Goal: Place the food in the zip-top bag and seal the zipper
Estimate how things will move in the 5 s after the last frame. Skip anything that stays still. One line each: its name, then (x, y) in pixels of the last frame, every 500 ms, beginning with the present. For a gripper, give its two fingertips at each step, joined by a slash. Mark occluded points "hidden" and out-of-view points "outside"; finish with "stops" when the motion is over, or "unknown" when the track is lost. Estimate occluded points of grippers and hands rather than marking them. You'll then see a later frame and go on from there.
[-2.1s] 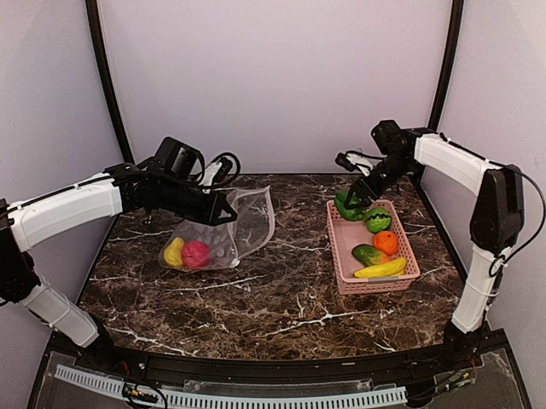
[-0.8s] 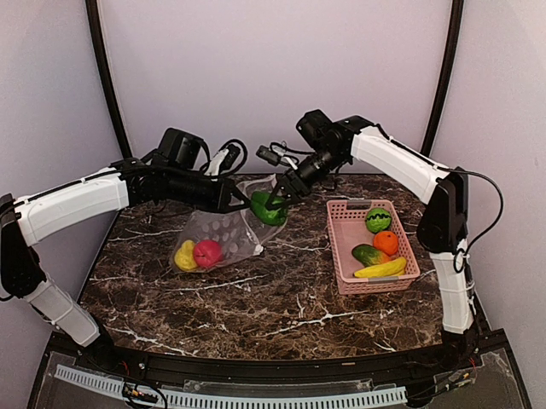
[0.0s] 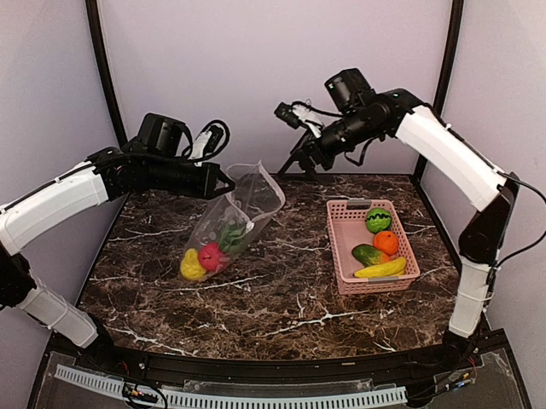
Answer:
clear zip-top bag: (235, 220) (228, 203) (244, 222) (241, 216) stops
yellow pear: (192, 266) (204, 256) (210, 248) stops
red apple: (211, 256) (220, 245) (233, 247) (230, 244) stops
green bell pepper: (232, 239) (234, 224) (236, 236) (230, 233) (230, 233) (230, 233) (229, 233) (229, 233) (229, 233) (228, 233) (223, 230)
small striped watermelon: (378, 220) (378, 220) (378, 220) (377, 221) (375, 222) (373, 220) (361, 204) (330, 177) (292, 160) (265, 187) (250, 215)
robot's left gripper: (233, 187)/(234, 187) (214, 176)/(215, 176) (232, 212)/(233, 212) (234, 199)/(234, 199) (235, 197)/(236, 197) (237, 197)/(237, 197) (239, 197)/(239, 197) (239, 198)/(239, 198) (240, 199)/(240, 199) (240, 196)/(240, 196) (238, 193)/(239, 193)
robot's right gripper: (280, 177)/(293, 157) (347, 198)/(363, 183) (365, 217)/(379, 201) (375, 223)/(388, 207) (373, 228)/(387, 212) (371, 228)/(384, 214) (367, 220)/(380, 206) (331, 187)/(342, 169) (296, 173)/(303, 153) (269, 199)/(276, 180) (257, 196)/(268, 178)

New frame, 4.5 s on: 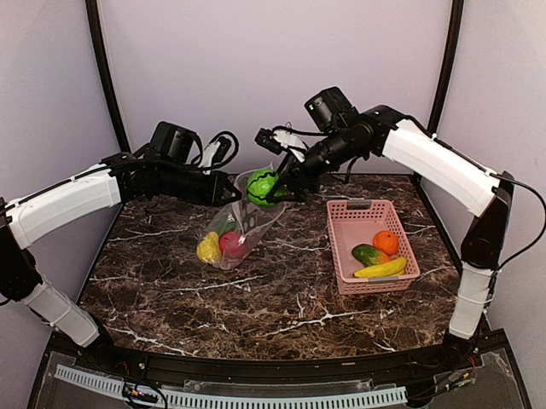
clear zip-top bag: (245, 217) (243, 217) (242, 215) (244, 210) (231, 185) (228, 201) (238, 213) (240, 212) (240, 214) stops
yellow pear: (208, 248) (207, 250) (211, 251) (224, 253) (225, 243) (214, 256) stops
red apple: (232, 245) (229, 243) (232, 241) (244, 236) (228, 218) (222, 234) (238, 243) stops
green bell pepper: (228, 233) (223, 230) (228, 232) (246, 239) (214, 209) (218, 227) (235, 247) (236, 247) (237, 248) (238, 250) (239, 252)
small striped watermelon: (264, 187) (250, 216) (244, 235) (247, 245) (239, 220) (229, 239) (230, 252) (231, 251) (232, 253) (234, 255) (235, 257)
robot's left gripper: (240, 196)/(240, 196) (238, 193)/(239, 193) (231, 185)/(231, 185) (223, 180)/(223, 180) (210, 133)/(211, 134) (210, 164)/(210, 164) (222, 177)/(223, 177) (226, 179)/(226, 179) (226, 182)/(227, 182) (227, 186)/(228, 186) (228, 190)/(229, 190)
robot's right gripper: (269, 199)/(276, 180) (257, 196)/(268, 178) (261, 189)/(276, 160) (330, 170)/(349, 144) (351, 182)/(370, 157) (369, 214)/(382, 190) (385, 231)/(393, 205) (390, 240)/(393, 219) (392, 246)/(393, 224) (390, 247)/(390, 228) (389, 246)/(388, 231)

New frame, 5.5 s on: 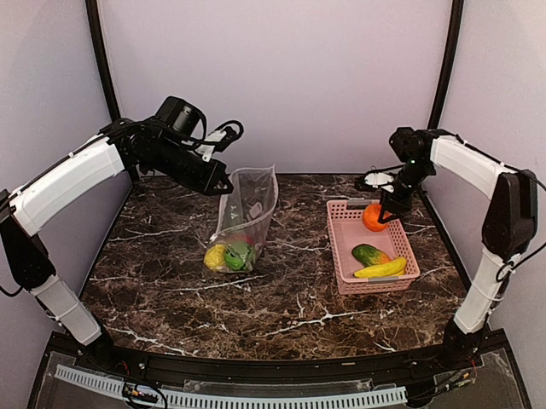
yellow pear: (216, 256) (217, 257) (217, 257) (219, 260) (232, 275) (234, 279) (232, 278) (229, 273) stops
red apple: (240, 244) (239, 243) (238, 242) (237, 242) (238, 251) (238, 256) (236, 254) stops
green bell pepper: (241, 252) (241, 251) (241, 250) (236, 244) (224, 244) (222, 243) (220, 242) stops
small striped watermelon: (236, 257) (237, 257) (237, 255) (237, 252) (250, 255) (251, 256) (246, 254) (251, 254) stops
orange: (375, 217) (333, 187) (286, 166) (255, 176) (245, 195) (238, 230) (236, 228) stops
robot's left gripper: (231, 190)/(232, 190) (234, 192)/(235, 192) (234, 187)/(234, 187) (229, 178)/(229, 178) (234, 178)/(234, 178) (234, 181)/(234, 181) (220, 176)/(220, 176) (238, 185)/(238, 185) (240, 185)/(241, 185) stops
robot's right gripper: (380, 222)/(381, 207) (344, 200)/(342, 185) (300, 160)/(298, 144) (265, 179)/(268, 166) (251, 190)/(258, 173) (259, 183)/(272, 154) (325, 181)/(340, 154) (375, 218)/(387, 192) (378, 259)/(385, 240) (392, 267)/(393, 252) (397, 269)/(396, 256)

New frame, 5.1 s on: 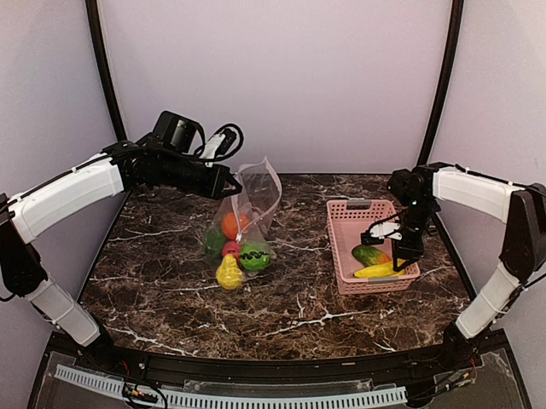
yellow pear: (229, 273) (229, 272) (229, 272) (229, 272) (229, 273) (229, 273) (230, 272) (234, 271) (241, 269) stops
red apple: (233, 251) (233, 251) (234, 251) (234, 251) (233, 251) (233, 251) (233, 251) (236, 249) (245, 247) stops
green bell pepper: (218, 241) (218, 241) (218, 241) (218, 241) (218, 241) (218, 241) (218, 241) (219, 240) (228, 238) stops
yellow banana bunch: (381, 270) (380, 272) (380, 270) (377, 254) (365, 218) (327, 154) (295, 119) (254, 145) (251, 194) (254, 205) (254, 205)
robot's left gripper: (240, 190)/(241, 190) (240, 190)/(241, 191) (240, 193)/(240, 193) (239, 193)/(240, 193) (239, 190)/(240, 190) (240, 185)/(240, 185) (240, 183)/(240, 183) (238, 175)/(238, 175) (235, 174)/(235, 174) stops
robot's right gripper: (396, 270)/(396, 257) (395, 275)/(393, 262) (393, 276)/(391, 265) (393, 262)/(392, 253) (377, 223)/(377, 214) (337, 164)/(337, 157) (303, 120)/(302, 117) (266, 147)/(263, 149) (259, 155)/(258, 158) (269, 142)/(276, 141) (266, 171)/(271, 170)

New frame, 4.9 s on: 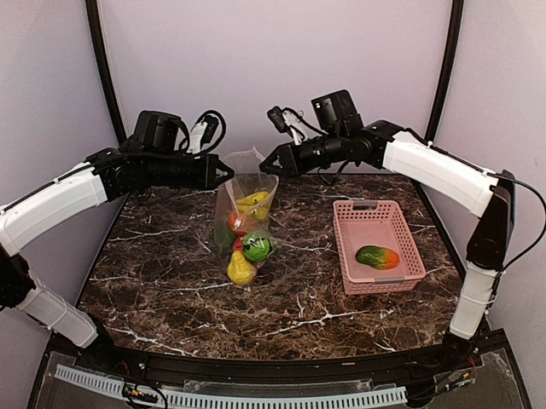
clear zip-top bag: (246, 214) (246, 214) (247, 215) (254, 205) (264, 193) (263, 201) (260, 206) stops
yellow pear: (241, 269) (241, 269) (241, 269) (250, 261) (261, 252) (255, 253) (247, 260) stops
red apple: (244, 247) (244, 247) (244, 247) (260, 238) (278, 227) hidden hidden hidden hidden hidden hidden
small striped watermelon: (257, 246) (257, 246) (258, 246) (258, 240) (258, 232) (265, 244) (261, 248) stops
orange: (241, 222) (241, 222) (241, 222) (253, 211) (267, 198) (261, 207) (250, 214) stops
yellow banana bunch: (254, 205) (255, 206) (256, 206) (256, 204) (257, 201) (266, 223) (261, 231) (261, 231) (262, 232) stops
robot's left gripper: (232, 174)/(232, 174) (235, 174)/(235, 174) (236, 174)/(236, 174) (235, 145)/(236, 145) (242, 160)/(242, 160) (242, 186)/(242, 186) (242, 180)/(243, 180) (246, 179)/(246, 179) (248, 180)/(248, 180) stops
robot's right gripper: (262, 167)/(268, 165) (268, 170)/(273, 169) (269, 171)/(276, 168) (274, 121)/(274, 120) (276, 130)/(277, 129) (269, 148)/(277, 144) (355, 124)/(367, 119) (379, 191)/(388, 176) (375, 248)/(378, 230) (371, 261)/(374, 241) (369, 265)/(372, 246)

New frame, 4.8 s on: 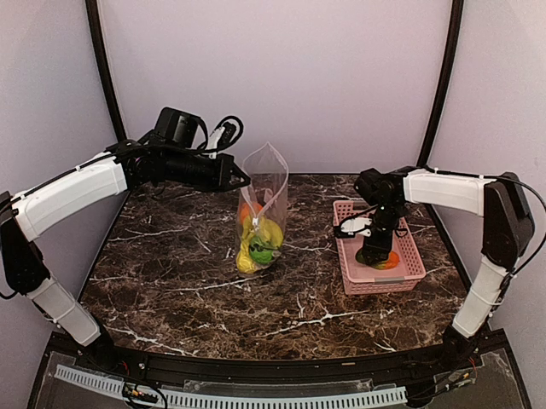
green-orange mango: (377, 257) (377, 259) (380, 261) (383, 262) (383, 262) (383, 263) (383, 264) (384, 264) (380, 242) (351, 196) (317, 149)
robot's right gripper: (369, 264)/(372, 244) (369, 268)/(373, 248) (369, 265)/(372, 250) (363, 240)/(366, 227) (340, 192)/(345, 181) (369, 259)/(376, 241) (372, 264)/(381, 245) (373, 268)/(382, 252) (373, 251)/(379, 241) (337, 179)/(342, 171) (311, 144)/(311, 138)

